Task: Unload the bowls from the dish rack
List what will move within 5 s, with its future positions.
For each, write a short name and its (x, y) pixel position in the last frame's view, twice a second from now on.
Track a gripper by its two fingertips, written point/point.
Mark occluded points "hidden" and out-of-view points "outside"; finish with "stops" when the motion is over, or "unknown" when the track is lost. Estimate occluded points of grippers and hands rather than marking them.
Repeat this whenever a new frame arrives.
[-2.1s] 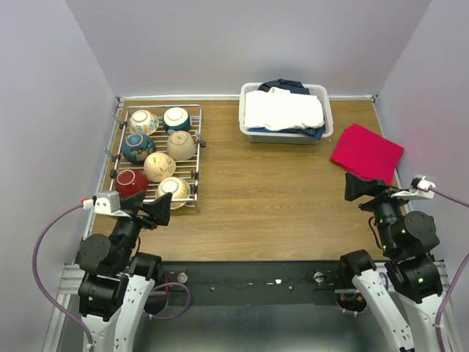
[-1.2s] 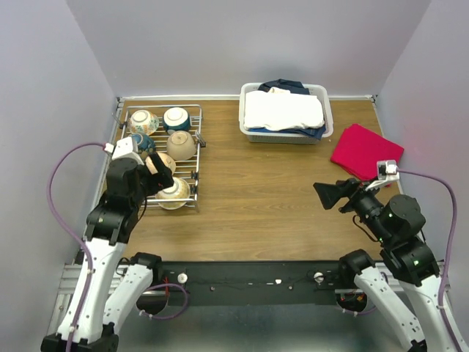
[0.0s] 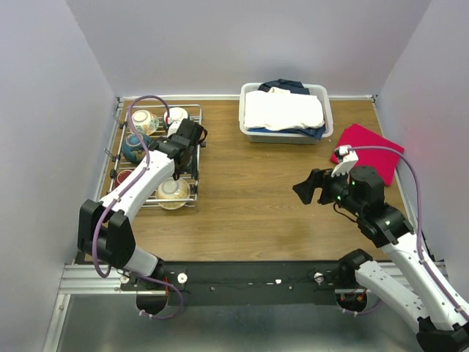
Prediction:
cream bowl with peach interior: hidden hidden (159, 166) hidden hidden hidden hidden hidden hidden (157, 161) (161, 153)
robot's left gripper: (159, 170)/(184, 169) (159, 155)/(182, 158) (159, 156)/(180, 162) (159, 158)/(179, 164) (157, 158)/(175, 164) (159, 159)/(175, 165) (161, 160)/(177, 166) (162, 159)/(178, 164) (161, 156)/(177, 163) (159, 155)/(177, 162) (159, 143)/(180, 147)
robot's right gripper: (294, 186)/(316, 181) (294, 186)/(316, 181) (295, 186)/(317, 182) (293, 186)/(316, 183) (293, 185)/(315, 181) (294, 185)/(316, 181) (294, 185)/(317, 180) (290, 187)/(311, 180) (287, 188)/(307, 179) (279, 186)/(296, 179) (258, 173)/(269, 170)

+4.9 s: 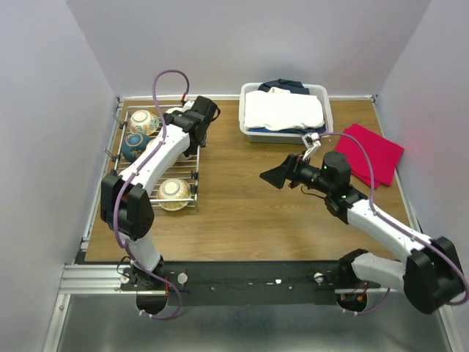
cream bowl with peach interior: (160, 153) (166, 152) (178, 150) (184, 151) (185, 151) (200, 157) (242, 155) hidden (308, 166) stops
robot's left gripper: (159, 145)/(180, 150) (160, 141)/(183, 143) (169, 139)/(192, 138) (176, 144)/(199, 140) (181, 148)/(202, 142) (171, 135)/(198, 130) (152, 147)/(180, 147) (153, 153)/(181, 153) (155, 154)/(182, 155) (157, 162)/(184, 162) (159, 177)/(185, 174)
robot's right gripper: (261, 174)/(273, 170) (237, 159)/(243, 158) (208, 163)/(211, 156) (191, 158)/(193, 149) (190, 156)/(190, 155) (198, 164)/(198, 164) (240, 167)/(240, 167) (285, 170)/(285, 170) (296, 177)/(299, 175) (286, 176)/(305, 163) (278, 167)/(299, 156)

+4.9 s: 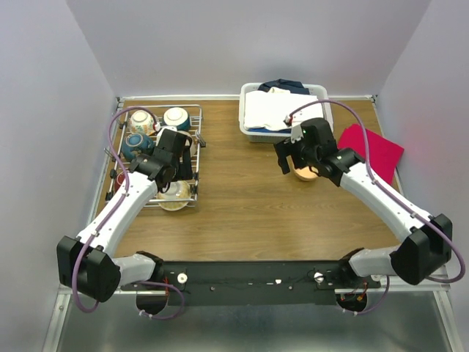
yellow bowl with sun pattern inside: (173, 194) (172, 193) (171, 191) (164, 177) (165, 184) (167, 186) (167, 186) (166, 182) (165, 177) stops
robot's left gripper: (157, 175)/(183, 173) (166, 186)/(191, 181) (165, 180)/(189, 174) (161, 164)/(184, 160) (158, 158)/(182, 154) (154, 165)/(179, 163) (161, 182)/(184, 180) (158, 171)/(180, 169) (157, 164)/(181, 163) (158, 161)/(182, 163) (163, 163)/(184, 167)
robot's right gripper: (280, 162)/(302, 151) (277, 175)/(298, 163) (279, 178)/(300, 166) (279, 178)/(301, 166) (281, 180)/(302, 169) (282, 183)/(303, 171) (281, 185)/(303, 174) stops

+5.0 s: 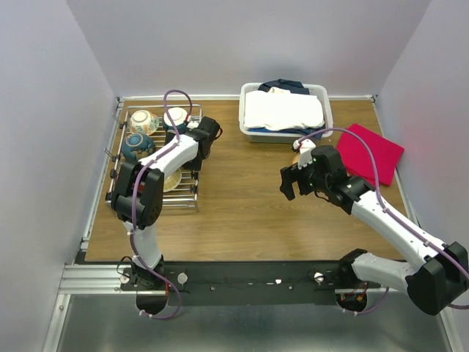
yellow bowl with sun pattern inside: (165, 177) (165, 176) (164, 175) (164, 175) (166, 173) (168, 166) (173, 156) (194, 150) (210, 146) (217, 148) (223, 151)
robot's left gripper: (163, 163)/(184, 167) (162, 164)/(183, 169) (160, 166)/(180, 170) (163, 166)/(180, 170) (166, 165)/(183, 166) (166, 157)/(185, 157) (167, 151)/(186, 146) (187, 148)/(204, 141) (201, 147)/(215, 140) (207, 147)/(219, 141) (194, 151)/(214, 146)
robot's right gripper: (281, 188)/(302, 176) (281, 189)/(302, 177) (281, 189)/(301, 177) (280, 188)/(301, 176) (279, 190)/(298, 177) (264, 189)/(279, 177) (240, 172)/(250, 167) (221, 156)/(228, 159) (216, 153)/(221, 162) (218, 151)/(218, 153) (225, 157)/(225, 157)

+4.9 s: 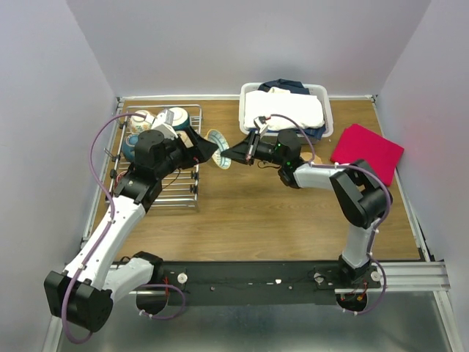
yellow bowl with sun pattern inside: (218, 149) (246, 161) (286, 179) (310, 195) (308, 198) stops
robot's left gripper: (199, 151)/(218, 145) (170, 154)/(196, 151) (167, 154)/(193, 152) (169, 148)/(195, 147) (168, 148)/(194, 147) (158, 153)/(185, 150) (141, 170)/(166, 166) (129, 180)/(152, 178) (126, 180)/(147, 183) (127, 178)/(146, 184) (139, 176)/(153, 181)
robot's right gripper: (221, 155)/(221, 155) (261, 162)/(261, 162) (315, 191)/(315, 191) (323, 207)/(323, 207) (317, 205)/(325, 213) (317, 181)/(338, 194) (310, 177)/(333, 181) (304, 180)/(326, 181) stops

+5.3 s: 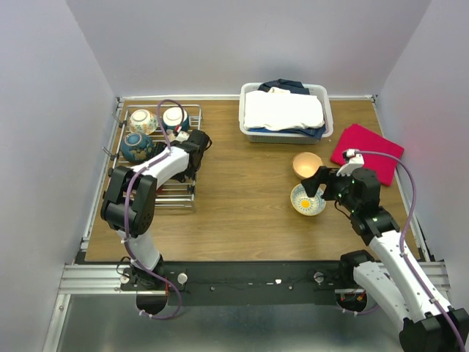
dark red bowl: (147, 182) (147, 180) hidden hidden (149, 180) (146, 179) (144, 178) (144, 178) (145, 176) (147, 172) hidden
robot's left gripper: (146, 170)/(164, 175) (149, 165)/(169, 172) (147, 172)/(166, 183) (148, 168)/(165, 179) (148, 170)/(168, 179) (146, 165)/(168, 170) (144, 172)/(163, 179) (144, 172)/(161, 179) (141, 170)/(158, 174) (147, 161)/(164, 164) (152, 158)/(168, 162)

